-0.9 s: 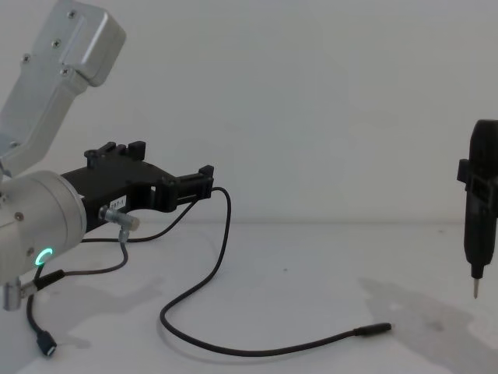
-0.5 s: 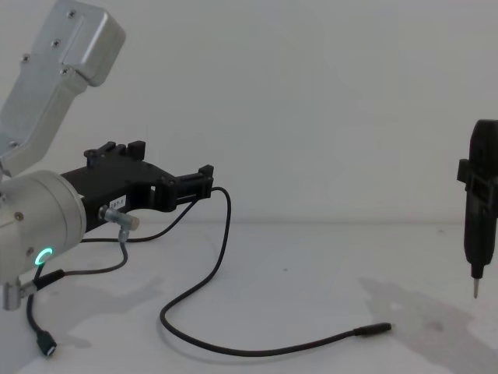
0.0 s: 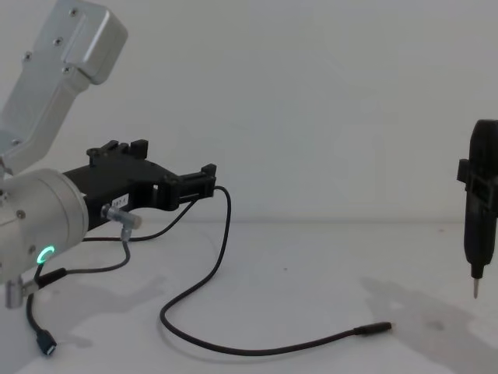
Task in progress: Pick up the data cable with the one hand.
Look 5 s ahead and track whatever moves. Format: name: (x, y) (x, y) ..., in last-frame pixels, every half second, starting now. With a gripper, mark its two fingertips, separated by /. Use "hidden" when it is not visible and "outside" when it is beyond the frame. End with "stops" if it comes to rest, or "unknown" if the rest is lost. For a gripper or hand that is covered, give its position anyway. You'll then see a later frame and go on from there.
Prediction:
black data cable: (209, 277) (209, 277) (209, 277) (209, 277) (209, 277) (209, 277) (209, 277) (209, 277) (209, 277) (205, 275) (198, 270)
left gripper: (212, 178)/(142, 150) (242, 179)/(177, 147) (267, 210)/(213, 168) (286, 247)/(241, 197) (295, 285)/(253, 231) (307, 316)/(266, 259) (315, 333)/(274, 274) (318, 348)/(276, 287) (318, 351)/(278, 293) (311, 342)/(285, 303) (299, 328)/(291, 314)

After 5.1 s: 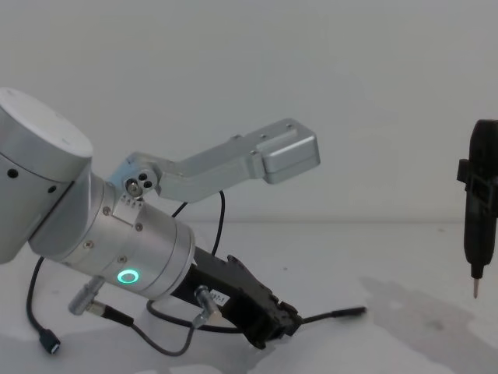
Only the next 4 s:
black data cable: (197, 269) (196, 267) (196, 252) (193, 245) (192, 239) (191, 235) stops
black voltage tester pen: (481, 199) (481, 199) (479, 145) (471, 86) (457, 59) (444, 51) (430, 50) (416, 45) (409, 48)
left gripper: (296, 326)/(292, 316) (296, 323)/(292, 314) (301, 270)/(296, 261) (297, 224)/(293, 215) (294, 205)/(290, 196) (293, 196)/(289, 186) stops
right gripper: (472, 184)/(461, 171) (472, 184)/(461, 171) (471, 127)/(459, 118) (466, 61)/(454, 53) (457, 22)/(444, 17) (444, 11)/(432, 8) (431, 14)/(418, 11) (417, 9)/(405, 6) (409, 13)/(398, 10)

